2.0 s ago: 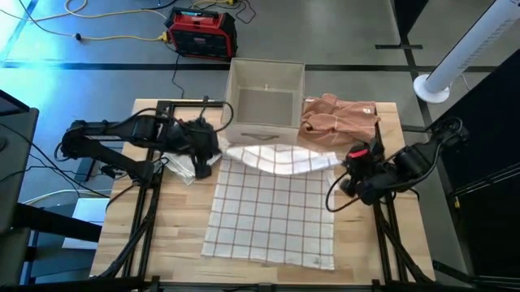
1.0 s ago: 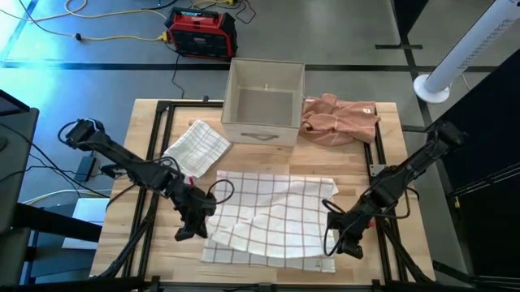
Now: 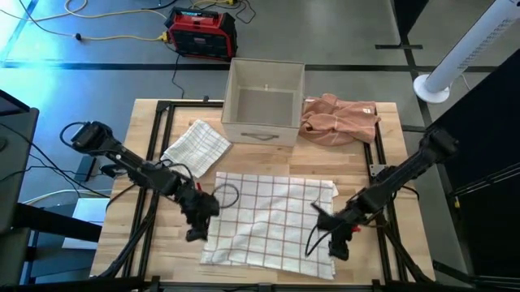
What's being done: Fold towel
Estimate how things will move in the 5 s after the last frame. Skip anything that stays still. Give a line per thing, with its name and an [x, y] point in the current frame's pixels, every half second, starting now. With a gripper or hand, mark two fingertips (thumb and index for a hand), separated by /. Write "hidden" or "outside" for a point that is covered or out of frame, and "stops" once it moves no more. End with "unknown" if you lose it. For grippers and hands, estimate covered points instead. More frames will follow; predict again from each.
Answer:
white towel with brown checks: [271, 222] [272, 225] [271, 231] [267, 233] [267, 233] [266, 233] [266, 232] [265, 231] [266, 222] [267, 213] [266, 224]
left gripper: [208, 236]/[214, 221] [213, 229]/[218, 219] [213, 227]/[217, 218] [214, 216]/[219, 204] [216, 202]/[219, 191] [217, 187]/[220, 178] [218, 184]/[220, 178] [219, 181]/[220, 178] [222, 174]/[223, 171] [221, 176]/[222, 174] [208, 220]/[208, 218]
right gripper: [332, 247]/[325, 233] [328, 241]/[322, 232] [331, 243]/[326, 233] [333, 229]/[327, 215] [328, 215]/[323, 201] [323, 200]/[320, 187] [322, 199]/[321, 190] [322, 198]/[322, 193] [323, 194]/[323, 191] [324, 200]/[324, 196] [322, 238]/[322, 234]

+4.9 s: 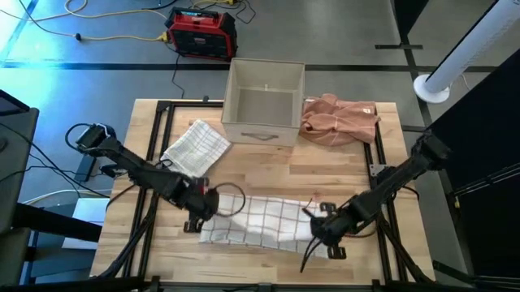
white towel with brown checks: [266, 223] [267, 226] [268, 229] [271, 227] [275, 222] [283, 215] [287, 211] [288, 210] [277, 204] [263, 213] [249, 225]
left gripper: [207, 220]/[208, 217] [209, 222]/[210, 218] [211, 225]/[213, 219] [215, 220]/[218, 214] [219, 213]/[221, 208] [210, 212]/[212, 206] [209, 211]/[211, 205] [212, 210]/[215, 204] [223, 211]/[225, 206] [220, 213]/[223, 209] [214, 216]/[217, 211]
right gripper: [323, 238]/[323, 235] [321, 234]/[319, 228] [318, 229]/[315, 221] [317, 217]/[313, 210] [317, 201]/[315, 196] [326, 191]/[323, 183] [327, 186]/[325, 178] [325, 184]/[323, 179] [301, 179]/[300, 175] [277, 194]/[277, 192] [255, 213]/[256, 214]

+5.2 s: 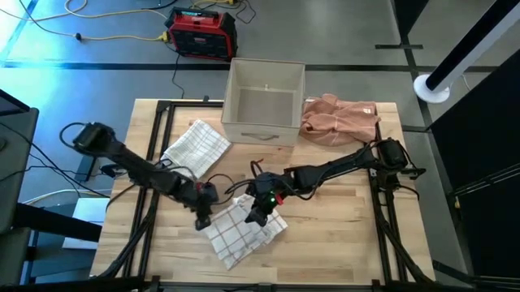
white towel with brown checks: [244, 230] [244, 230] [243, 231] [240, 231] [235, 231] [233, 230] [233, 230] [230, 226] [230, 226] [230, 225] [233, 219]
left gripper: [212, 217]/[214, 212] [214, 236]/[218, 230] [218, 246]/[221, 242] [215, 246]/[218, 241] [207, 243]/[210, 239] [203, 243]/[206, 238] [210, 249]/[213, 246] [205, 245]/[207, 242] [203, 254]/[206, 251] [198, 255]/[201, 252] [190, 248]/[193, 244]
right gripper: [245, 221]/[248, 222] [244, 220]/[247, 222] [237, 225]/[240, 226] [234, 235]/[237, 236] [233, 239]/[237, 241] [241, 230]/[245, 232] [243, 203]/[245, 205] [251, 199]/[253, 201] [257, 226]/[256, 223] [249, 233]/[247, 228] [239, 212]/[238, 209]

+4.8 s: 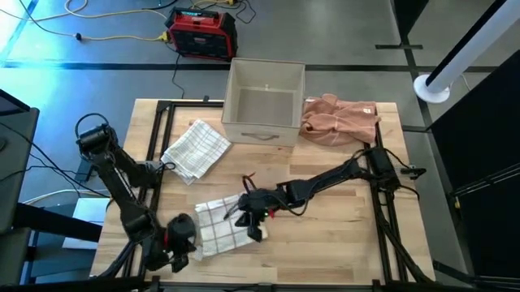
white towel with brown checks: [230, 225] [236, 209] [247, 173] [253, 168] [257, 165] stops
left gripper: [193, 251]/[196, 248] [186, 243]/[188, 238] [186, 243]/[188, 238] [187, 243]/[190, 238] [196, 234]/[199, 230] [217, 213]/[220, 209] [219, 208]/[222, 204] [209, 199]/[211, 195] [203, 192]/[205, 188] stops
right gripper: [236, 225]/[235, 223] [243, 191]/[242, 187] [245, 169]/[245, 165] [263, 174]/[262, 169] [291, 161]/[289, 155] [333, 122]/[331, 115] [345, 97]/[342, 91] [341, 92]/[342, 86] [330, 100]/[338, 94] [326, 108]/[332, 105] [333, 117]/[336, 116]
hand on the right: outside outside outside outside outside outside outside [357, 265]/[370, 261] [351, 272]/[364, 266] [350, 279]/[362, 272] outside

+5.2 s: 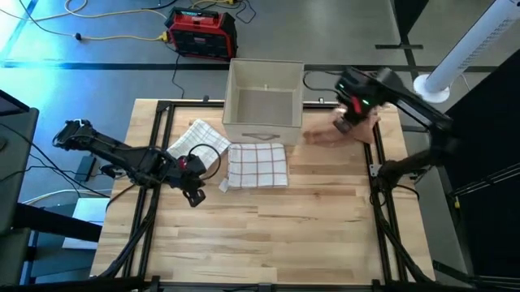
pink towel: [340, 129] [339, 174] [304, 236] [266, 225] [261, 219] [265, 222] [267, 224] [265, 224] stops
left gripper: [203, 186]/[206, 182] [206, 177]/[208, 172] [200, 195]/[203, 190] [201, 197]/[204, 193] [210, 197]/[212, 193] [226, 202]/[230, 198] [234, 205]/[239, 202] [226, 203]/[230, 201] [219, 202]/[222, 200] stops
right gripper: [338, 122]/[340, 121] [355, 168]/[357, 170] [304, 225]/[306, 226] [264, 208]/[266, 210] [293, 226]/[292, 224] [304, 241]/[302, 237] [299, 238]/[297, 233] [283, 214]/[281, 209] [267, 189]/[265, 186] [287, 218]/[283, 205] [291, 227]/[286, 211]

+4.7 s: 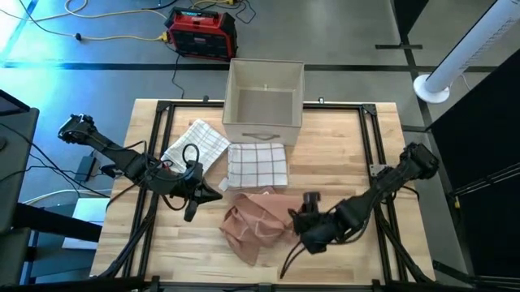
pink towel: [262, 223] [262, 223] [262, 223] [263, 222] [263, 221] [263, 220] [263, 220] [263, 220] [261, 214] [259, 207] [260, 216]
left gripper: [220, 199]/[223, 195] [218, 202]/[221, 199] [218, 202]/[220, 199] [218, 200]/[221, 197] [219, 199]/[221, 195] [221, 202]/[224, 199] [222, 209]/[224, 206] [216, 214]/[219, 211] [214, 213]/[217, 210] [214, 211]/[217, 208] [219, 208]/[221, 204]
right gripper: [295, 230]/[290, 213] [288, 225]/[283, 209] [283, 208]/[279, 196] [279, 183]/[277, 177] [289, 168]/[291, 158] [297, 183]/[300, 163] [276, 203]/[278, 189] [269, 203]/[269, 196] [268, 182]/[268, 178] [269, 156]/[268, 153] [257, 190]/[255, 186]

